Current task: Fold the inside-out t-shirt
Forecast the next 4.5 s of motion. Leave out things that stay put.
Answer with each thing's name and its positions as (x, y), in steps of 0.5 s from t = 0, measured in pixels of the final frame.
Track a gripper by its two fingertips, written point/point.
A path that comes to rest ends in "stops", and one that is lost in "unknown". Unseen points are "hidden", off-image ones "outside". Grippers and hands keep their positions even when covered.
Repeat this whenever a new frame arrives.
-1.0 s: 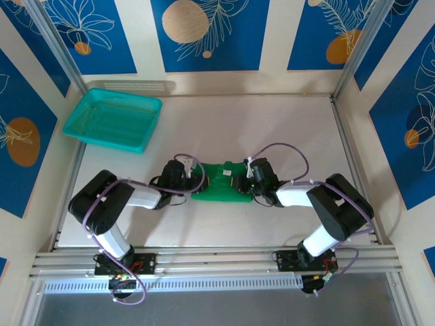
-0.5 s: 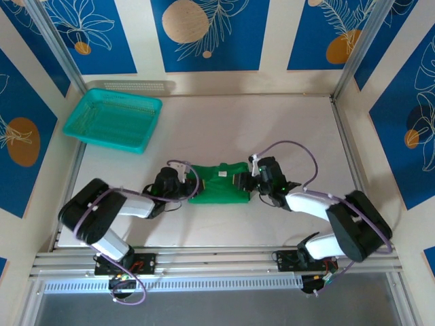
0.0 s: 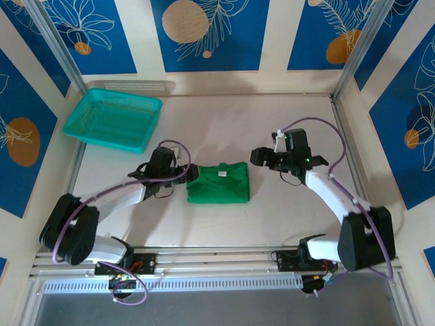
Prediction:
green t-shirt: (218, 183) (218, 183) (218, 183) (200, 202) (167, 219) stops
robot's left gripper: (182, 173)/(196, 171) (188, 176)/(202, 173) (193, 179)/(200, 178) (174, 195)/(181, 194) (132, 206)/(155, 198) (127, 176)/(153, 176) (139, 167)/(163, 173) (132, 159)/(155, 161) (131, 153)/(154, 155) (131, 153)/(154, 155)
robot's right gripper: (252, 157)/(266, 160) (244, 171)/(254, 175) (238, 177)/(244, 179) (221, 193)/(224, 194) (186, 211)/(194, 215) (229, 159)/(250, 162) (282, 166)/(306, 168) (278, 155)/(299, 157) (276, 151)/(297, 151) (276, 151)/(298, 151)

